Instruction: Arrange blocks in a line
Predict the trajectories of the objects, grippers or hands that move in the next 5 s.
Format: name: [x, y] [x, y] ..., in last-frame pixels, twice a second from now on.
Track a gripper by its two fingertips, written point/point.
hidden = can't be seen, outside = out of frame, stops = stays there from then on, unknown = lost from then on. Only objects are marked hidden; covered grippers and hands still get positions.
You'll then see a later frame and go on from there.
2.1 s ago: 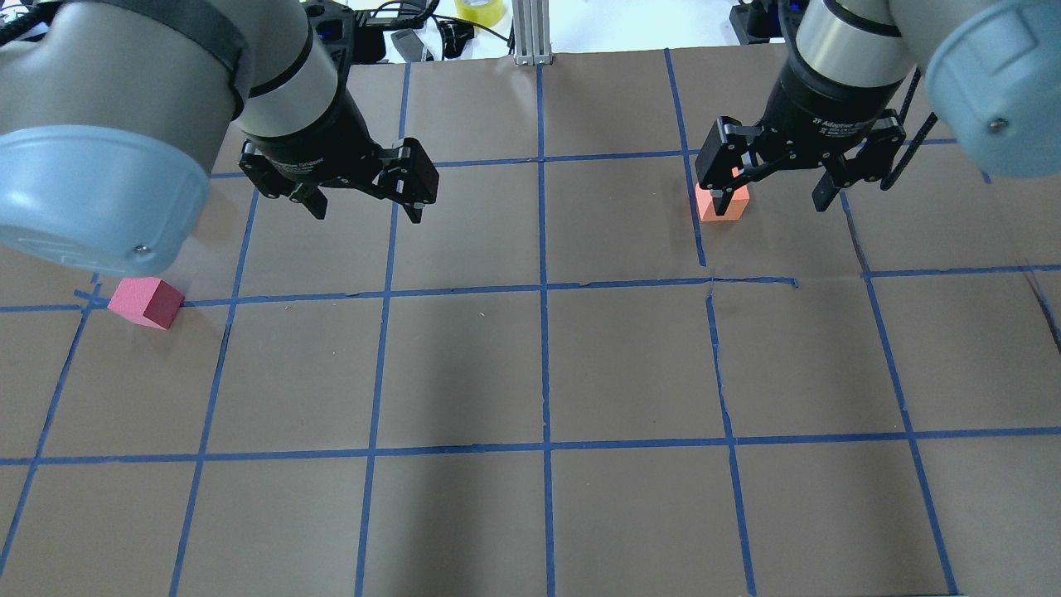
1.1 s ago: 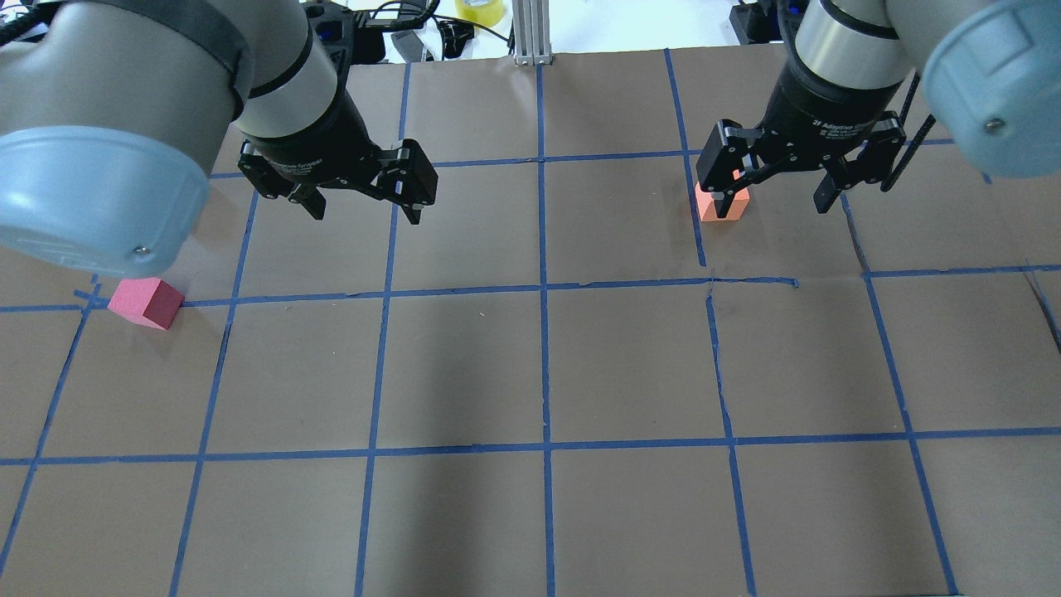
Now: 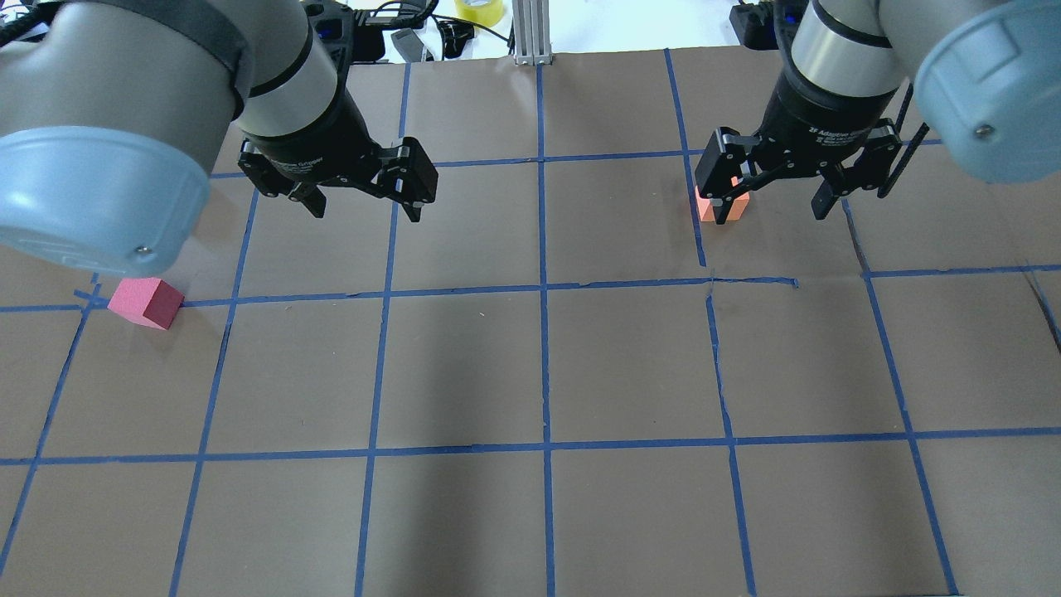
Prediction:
orange block: [721, 194] [721, 194] [721, 194] [721, 194] [721, 194] [721, 194] [721, 194] [721, 194] [719, 194] [708, 185] [680, 167]
robot's left gripper: [329, 193]/[416, 197] [331, 187]/[417, 190] [332, 183]/[418, 187] [331, 183]/[417, 187] [330, 174]/[416, 179] [344, 165]/[427, 170] [352, 177]/[433, 181] stops
robot's right gripper: [722, 215]/[813, 211] [723, 217]/[813, 213] [736, 212]/[824, 203] [725, 180]/[805, 171] [718, 163]/[787, 158] [704, 170]/[765, 166] [700, 183]/[758, 180] [703, 184]/[759, 182] [699, 188]/[744, 188] [696, 179]/[729, 180] [670, 159]/[705, 161]

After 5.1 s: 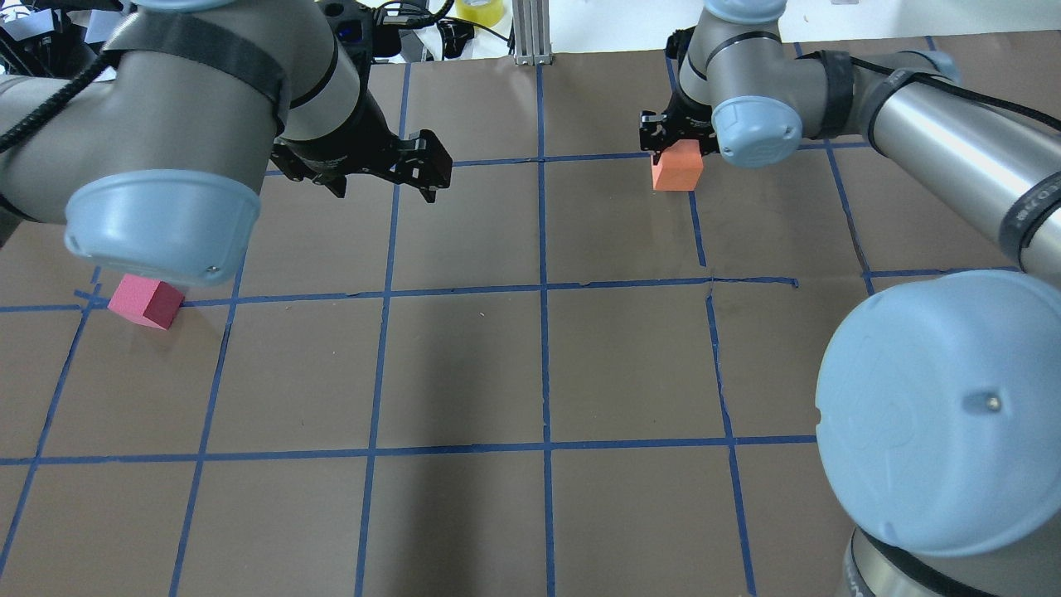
orange block: [676, 164] [580, 186] [517, 205] [511, 214] [511, 214] [511, 214] [511, 214] [511, 214] [511, 214] [511, 213] [477, 195]
robot's left gripper: [352, 177]/[433, 182] [353, 179]/[434, 183] [353, 179]/[434, 183] [353, 179]/[434, 183] [352, 178]/[433, 182] [366, 186]/[446, 178] [430, 181]/[502, 174] [474, 208]/[536, 204] [487, 220]/[545, 217] [495, 232]/[550, 229] [490, 221]/[520, 220]
robot's right gripper: [658, 158]/[692, 160] [558, 179]/[592, 183] [506, 198]/[539, 201] [492, 204]/[536, 208] [504, 175]/[561, 182] [601, 123]/[667, 126] [693, 155]/[772, 152] [717, 163]/[801, 159] [727, 170]/[815, 167] [735, 198]/[826, 194] [737, 202]/[828, 197]

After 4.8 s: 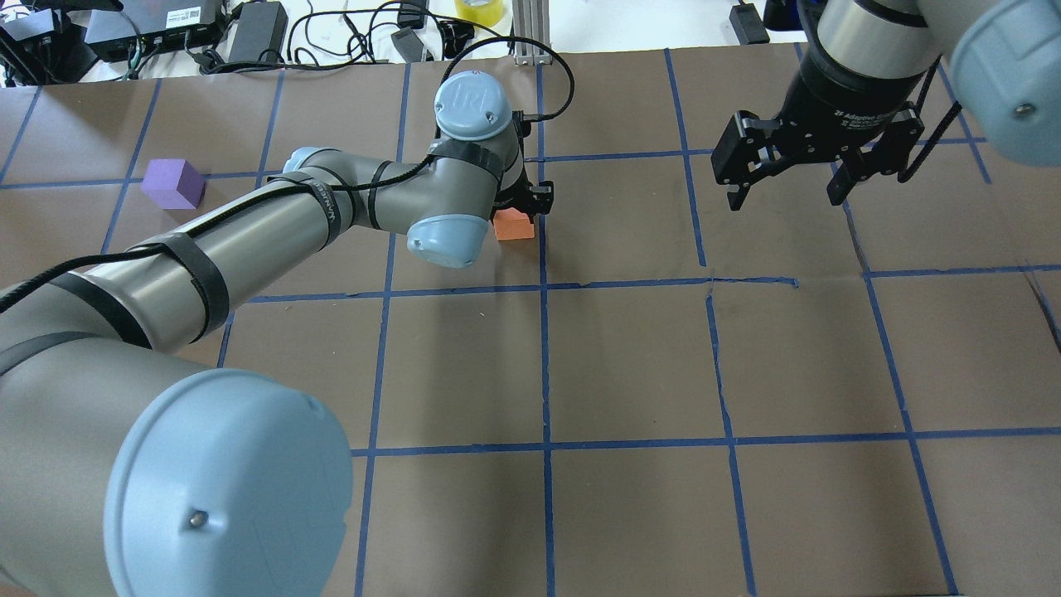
orange block: [512, 212] [425, 168] [297, 156] [175, 172] [113, 206] [134, 223] [154, 232] [168, 230] stops
robot's left gripper: [503, 232]/[539, 231] [425, 183]/[455, 181] [296, 161]/[326, 159] [165, 175]/[194, 175] [109, 214]/[136, 215] [135, 234]/[161, 235] [153, 246]/[177, 245] [170, 244]/[195, 242] [166, 239]/[207, 237] [145, 233]/[191, 232] [136, 236]/[183, 236]

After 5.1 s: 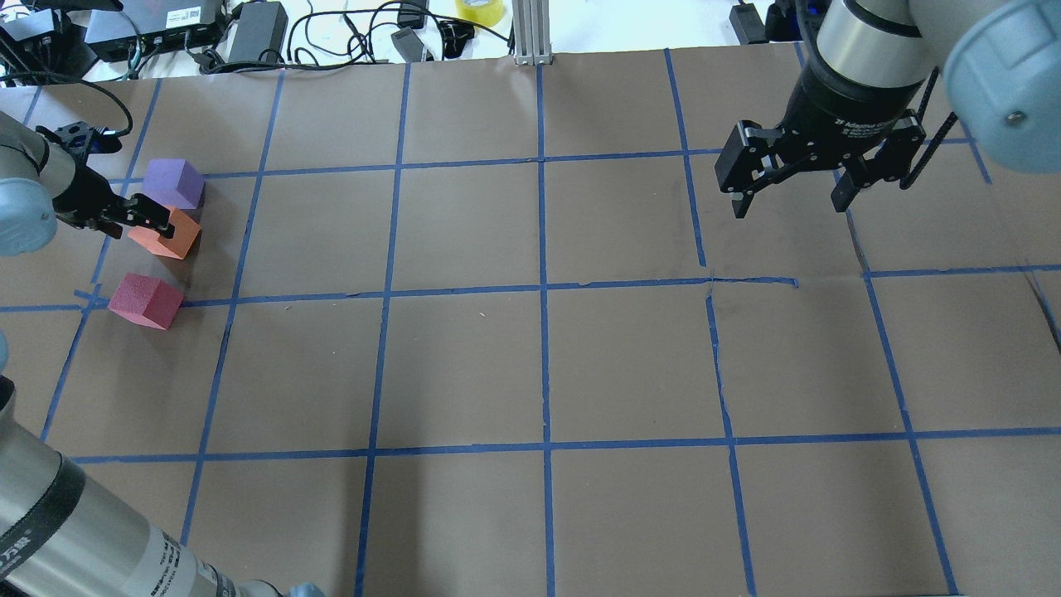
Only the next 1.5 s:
robot's left gripper: [135, 236]/[182, 236] [124, 223]/[173, 223] [68, 186]/[128, 185] [174, 160]/[250, 156]

